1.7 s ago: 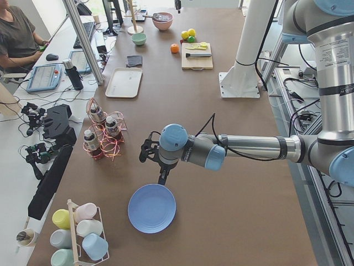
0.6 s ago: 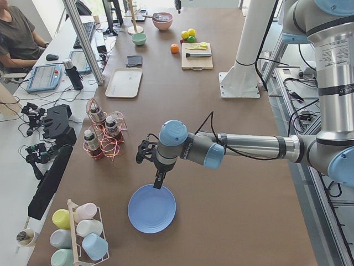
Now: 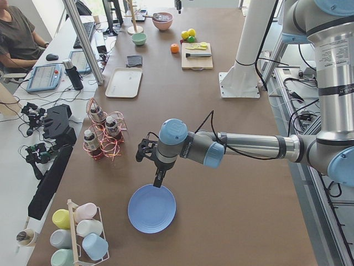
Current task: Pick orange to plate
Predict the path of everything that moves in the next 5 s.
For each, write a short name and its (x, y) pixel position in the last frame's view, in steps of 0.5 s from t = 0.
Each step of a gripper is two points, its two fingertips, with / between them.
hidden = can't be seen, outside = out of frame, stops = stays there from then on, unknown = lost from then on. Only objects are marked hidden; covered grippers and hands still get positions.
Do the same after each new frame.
robot's left gripper: (157, 184)/(163, 165) (157, 184)/(164, 166) (158, 182)/(164, 163) (160, 181)/(166, 162) (160, 181)/(166, 162) (158, 178)/(165, 160) (154, 186)/(160, 167) (146, 210)/(152, 191) (147, 226)/(152, 206) (153, 241)/(158, 220) (157, 246)/(161, 225)

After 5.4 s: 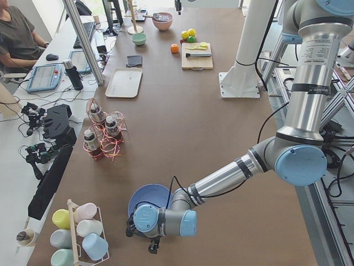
blue plate: (152, 208) (153, 207) (155, 206) (151, 196) (150, 172) (158, 140) (166, 108) (172, 92) (177, 86) (182, 81) (182, 81)
robot's left gripper: (156, 246)/(160, 225) (154, 242)/(157, 223) (155, 238)/(157, 223) (152, 226)/(152, 224) (141, 185)/(141, 184) (150, 138)/(151, 138) (165, 113)/(165, 112) (178, 99)/(178, 99) (185, 94)/(184, 94) (185, 93)/(185, 91) (186, 97)/(184, 86)
robot's right gripper: (181, 18)/(179, 15) (181, 18)/(179, 15) (181, 18)/(179, 15) (181, 18)/(179, 15) (180, 18)/(178, 15) (176, 24)/(174, 21) (173, 34)/(172, 31) (172, 42)/(171, 39) (172, 45)/(172, 42) (173, 49)/(173, 45) (176, 53)/(176, 48)

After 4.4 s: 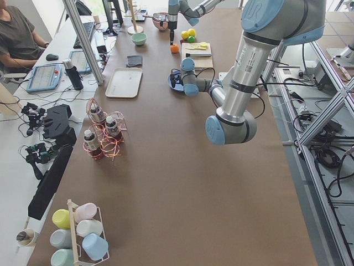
orange: (175, 48) (175, 48) (175, 48) (175, 51) (176, 54) (179, 62) (187, 77) stops
robot's left gripper: (185, 93)/(185, 92) (186, 97)/(184, 87) (186, 97)/(184, 86) (186, 98)/(184, 87) (184, 98)/(182, 87) (177, 114)/(175, 102) (175, 120)/(174, 107) (175, 120)/(174, 107) (175, 119)/(173, 106) (174, 116)/(173, 103) (164, 126)/(164, 111)
robot's right gripper: (172, 48)/(172, 44) (175, 52)/(175, 48) (176, 54)/(176, 49) (175, 53)/(175, 49) (174, 55)/(175, 51) (183, 73)/(184, 69) (187, 82)/(188, 77) (187, 83)/(188, 78) (186, 83)/(187, 78) (178, 73)/(180, 67) (173, 47)/(173, 42)

